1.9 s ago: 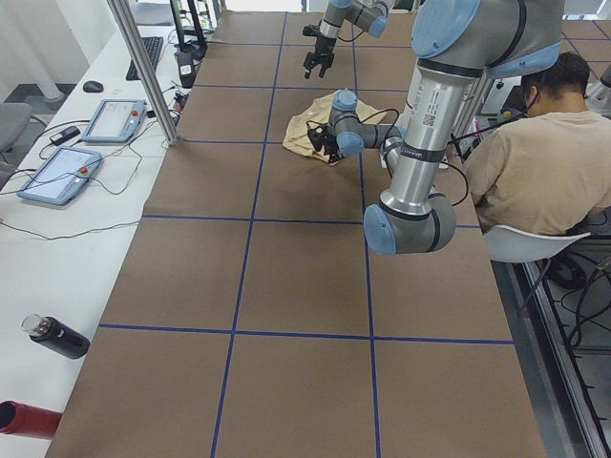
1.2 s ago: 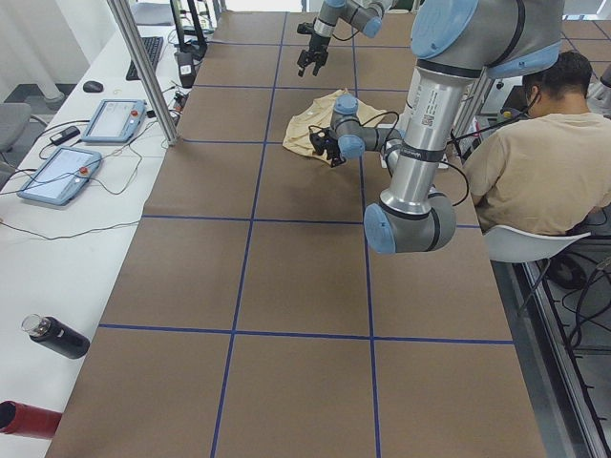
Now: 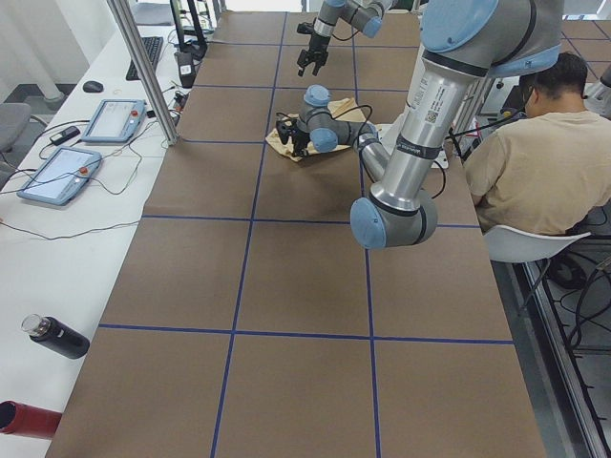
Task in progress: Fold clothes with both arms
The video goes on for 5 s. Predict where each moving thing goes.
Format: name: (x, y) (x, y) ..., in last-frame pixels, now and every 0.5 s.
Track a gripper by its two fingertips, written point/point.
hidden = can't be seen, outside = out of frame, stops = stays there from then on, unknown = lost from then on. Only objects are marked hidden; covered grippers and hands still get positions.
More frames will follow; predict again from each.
pale yellow shirt: (320, 129) (308, 138) (298, 146) stops
robot's left gripper: (294, 156)/(294, 155) (236, 153)/(235, 152) (239, 148)/(237, 139) (251, 148)/(249, 137) (252, 148)/(250, 138) (252, 149)/(250, 139) (254, 149)/(252, 139) (293, 154)/(289, 144) (339, 165)/(333, 157) (350, 170)/(344, 162) (351, 171)/(345, 164)
robot's right gripper: (300, 77)/(313, 76) (298, 81)/(311, 80) (314, 104)/(326, 101) (335, 126)/(345, 119) (338, 130)/(348, 126) (339, 131)/(345, 129) (340, 127)/(340, 127) stops

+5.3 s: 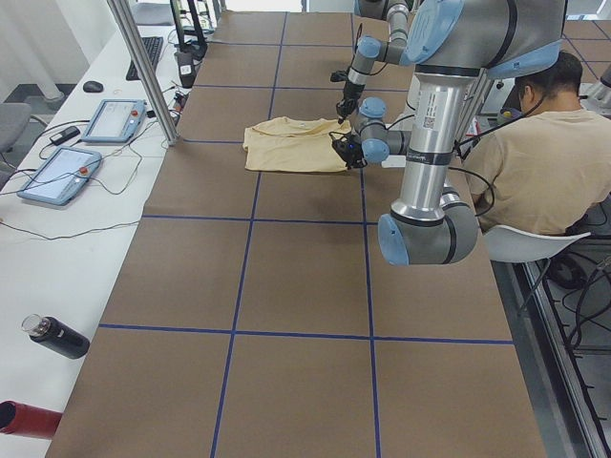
pale yellow shirt: (298, 146) (297, 145) (295, 143) (294, 142) (284, 144) (278, 144) (273, 144) stops
robot's left gripper: (349, 168)/(347, 166) (348, 160)/(348, 160) (347, 143)/(347, 143) (331, 134)/(331, 134) (286, 134)/(286, 134) (263, 145)/(263, 145) (247, 160)/(242, 155) (241, 168)/(228, 150) (237, 162)/(227, 141) (235, 181)/(237, 157) (214, 237)/(230, 213)
robot's right gripper: (340, 124)/(340, 124) (340, 123)/(340, 123) (342, 114)/(342, 114) (331, 105)/(332, 105) (298, 108)/(298, 108) (271, 114)/(272, 114) (248, 121)/(249, 121) (228, 112)/(244, 113) (223, 90)/(241, 89) (240, 44)/(250, 40) (260, 6)/outside

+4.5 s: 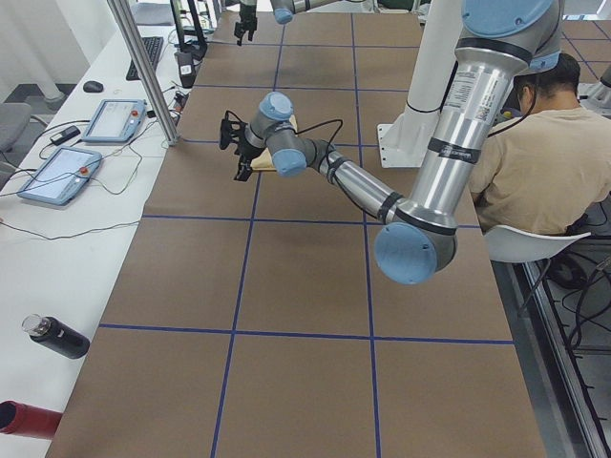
robot's left gripper: (236, 180)/(237, 157) (215, 235)/(230, 212) (215, 276)/(233, 249) (235, 276)/(253, 248) (241, 264)/(259, 237) (242, 266)/(260, 240) (241, 263)/(259, 237) (242, 265)/(260, 238) (243, 266)/(261, 239) (247, 288)/(262, 259) (247, 295)/(260, 265)
robot's right gripper: (240, 45)/(250, 41) (260, 7)/outside outside outside outside outside (292, 1)/outside (294, 8)/(294, 2) stops

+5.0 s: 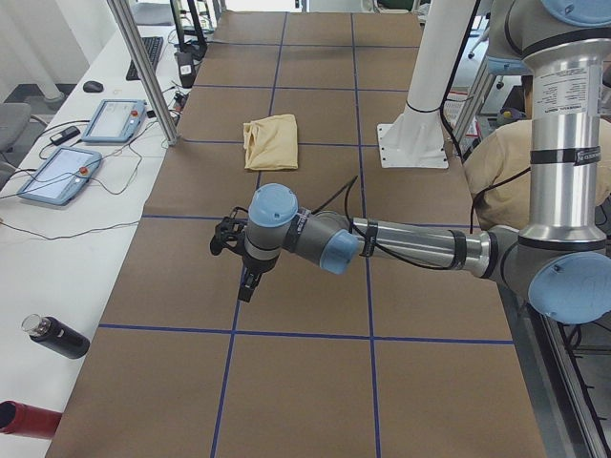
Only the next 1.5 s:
robot's left gripper: (246, 296)/(260, 266) (245, 309)/(257, 278) stops

